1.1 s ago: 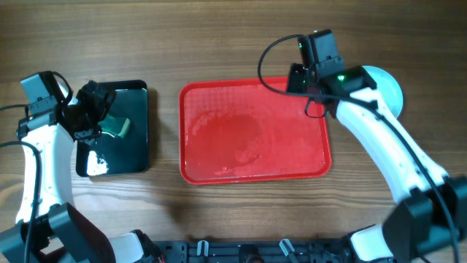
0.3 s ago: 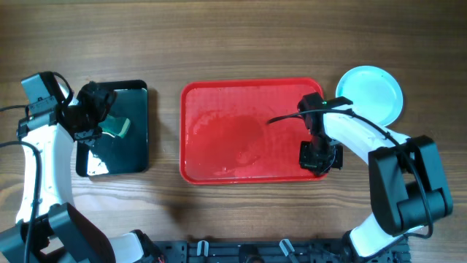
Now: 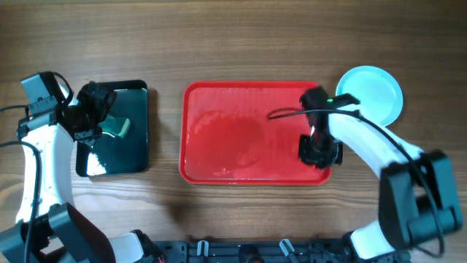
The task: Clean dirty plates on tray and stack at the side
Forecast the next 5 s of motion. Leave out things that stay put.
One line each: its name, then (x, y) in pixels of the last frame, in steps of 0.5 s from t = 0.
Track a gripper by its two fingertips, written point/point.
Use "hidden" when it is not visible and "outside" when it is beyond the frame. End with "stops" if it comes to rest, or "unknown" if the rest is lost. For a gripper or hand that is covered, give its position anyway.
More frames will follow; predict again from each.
robot's left gripper: (103, 123)/(116, 92) (103, 123)/(116, 92) (103, 123)/(116, 92) (103, 123)/(116, 92) (103, 123)/(116, 92) (103, 124)/(117, 93) (142, 108)/(172, 96) (141, 137)/(176, 136) (131, 136)/(168, 138) (130, 137)/(168, 140) (113, 140)/(153, 136)
robot's right gripper: (311, 168)/(316, 168) (327, 148)/(367, 153) (326, 135)/(366, 128) (327, 136)/(365, 128) (331, 136)/(373, 130) stops

